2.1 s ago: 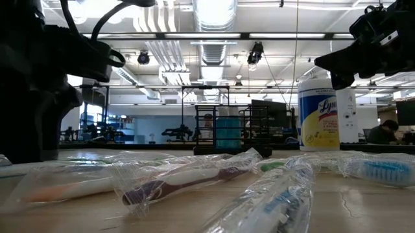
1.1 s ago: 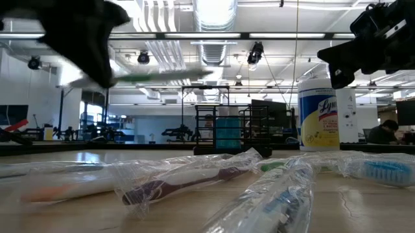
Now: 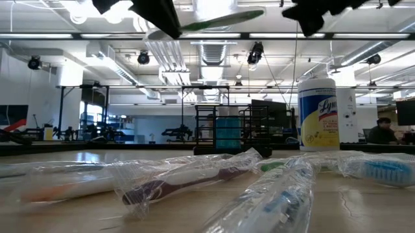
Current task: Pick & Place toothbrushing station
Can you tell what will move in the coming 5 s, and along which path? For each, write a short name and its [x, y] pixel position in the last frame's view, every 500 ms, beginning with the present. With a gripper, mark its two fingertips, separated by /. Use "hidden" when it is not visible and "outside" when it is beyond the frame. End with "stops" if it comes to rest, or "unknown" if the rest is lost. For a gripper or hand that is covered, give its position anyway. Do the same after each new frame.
wrapped green toothbrush: [206, 24] [209, 26] [213, 28] [213, 23] [215, 27] [215, 24] [244, 12] [284, 9] [300, 10] [303, 13] [300, 12]
robot's left gripper: [178, 34]/[178, 35] [190, 36]/[190, 37] [187, 38]/[187, 39] [192, 31]/[191, 31] [192, 34]/[191, 35] [193, 26]/[192, 30] outside [148, 23]/[147, 13] [144, 48]/[144, 48] [157, 50]/[157, 50] [213, 8]/[215, 5]
robot's right gripper: outside/[281, 11] [255, 15]/[249, 26] [231, 7]/[228, 20] [234, 36]/[232, 48] [228, 31]/[226, 40] [228, 35]/[228, 36] [246, 33]/[245, 33] [275, 21]/[275, 21] [283, 12]/[283, 13] [295, 15]/[294, 15] [284, 18]/[283, 18]

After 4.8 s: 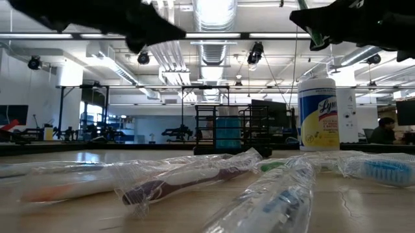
wrapped green toothbrush: [306, 13] [290, 10] [289, 7] [281, 11] [249, 28] [216, 44] [197, 66] [204, 93] [207, 106] [203, 109] [202, 108]
robot's left gripper: [186, 32]/[186, 32] outside outside outside outside [199, 26]/[199, 26] [198, 49]/[198, 49] [208, 81]/[208, 80] [212, 94]/[213, 94] [207, 76]/[213, 71] [145, 49]/[143, 37]
robot's right gripper: [290, 15]/[290, 16] [275, 12]/[275, 13] [271, 9]/[271, 10] [269, 14]/[269, 14] [269, 36]/[267, 42] [279, 48]/[276, 53] [283, 55]/[283, 56] [283, 57]/[283, 57] [284, 57]/[284, 58] [284, 58]/[284, 59] [286, 63]/[285, 63]

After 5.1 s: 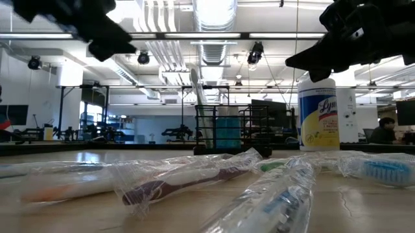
wrapped green toothbrush: [321, 162] [321, 162] [321, 162] [321, 162] [323, 162] [325, 161] [323, 142] [295, 79] [254, 36] [220, 6] [217, 9]
robot's left gripper: [134, 48]/[130, 38] [117, 61]/[117, 60] [117, 63]/[117, 62] [117, 62]/[117, 62] [117, 63]/[117, 63] [118, 62]/[117, 61] [118, 60]/[118, 59] [124, 41]/[124, 40] [171, 2]/outside [209, 11]/outside [233, 27]/outside
robot's right gripper: [285, 62]/[285, 62] [315, 82]/[315, 83] [388, 89]/[387, 89] outside/[406, 134] [414, 148]/[378, 148] outside/[394, 181] [398, 152]/[396, 152] [360, 89]/[360, 89] [307, 41]/[307, 40] [272, 3]/[272, 3] [267, 3]/[267, 3]

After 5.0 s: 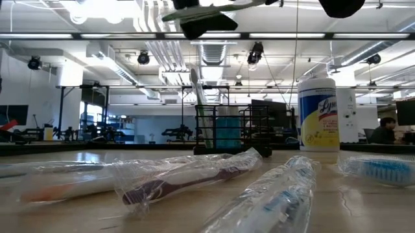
wrapped green toothbrush: [217, 9] [216, 20] [205, 21] [159, 7] [157, 20] [213, 29] [235, 23] [240, 23] [242, 26] [248, 41] [254, 56]
robot's left gripper: [233, 27]/outside [239, 27]/[239, 19] [234, 23]/[234, 20] outside [181, 1]/outside [235, 5]/[235, 4] outside outside outside [258, 18]/[258, 5] [185, 11]/[179, 1]
robot's right gripper: [267, 3]/[267, 3] [267, 4]/[267, 4] [272, 7]/[272, 7] outside outside outside outside outside outside outside [268, 18]/[268, 19]

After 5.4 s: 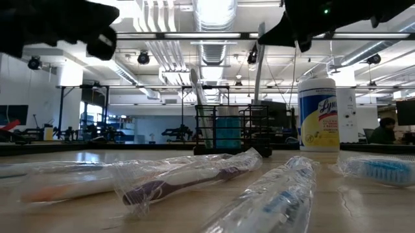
wrapped green toothbrush: [259, 68] [253, 88] [250, 100] [250, 107] stops
wrapped purple toothbrush: [386, 165] [386, 165] [386, 165] [386, 165] [386, 165] [386, 165] [386, 165] [386, 165] [386, 165] [386, 165] [376, 124]
robot's left gripper: [121, 9]/[120, 8] [106, 25]/[105, 24] [106, 26]/[105, 25] [106, 26]/[105, 25] [106, 31]/[105, 31] [107, 32]/[107, 32] [111, 40]/[110, 39] [110, 39]/[109, 38] [115, 45]/[114, 45] [115, 43]/[115, 42] [115, 42]/[115, 41]
robot's right gripper: [259, 41]/[259, 41] [248, 64]/[248, 64] [243, 89]/[244, 89] [245, 77]/[249, 79] [272, 37]/[273, 44] [367, 57]/[360, 65] outside outside outside outside [403, 134]/[402, 134]

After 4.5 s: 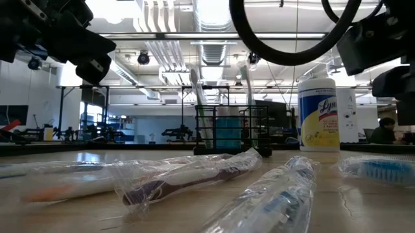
wrapped purple toothbrush: [386, 165] [376, 124] [310, 9] [259, 14] [264, 33] [253, 61] [252, 81] [254, 97] [258, 104] stops
robot's left gripper: [115, 43]/[115, 42] [115, 42]/[115, 41] [119, 44]/[119, 44] [120, 36]/[120, 36] [123, 35]/[122, 35] [122, 36]/[122, 36] [122, 37]/[122, 36] [122, 37]/[121, 36] [122, 34]/[121, 34] stops
robot's right gripper: outside [403, 134]/[402, 134] outside outside [267, 32]/[267, 32] [245, 55]/[246, 55] [244, 75]/[244, 75] [254, 90]/[254, 90] [253, 102]/[253, 102] [252, 92]/[254, 93] [264, 44]/[265, 51]

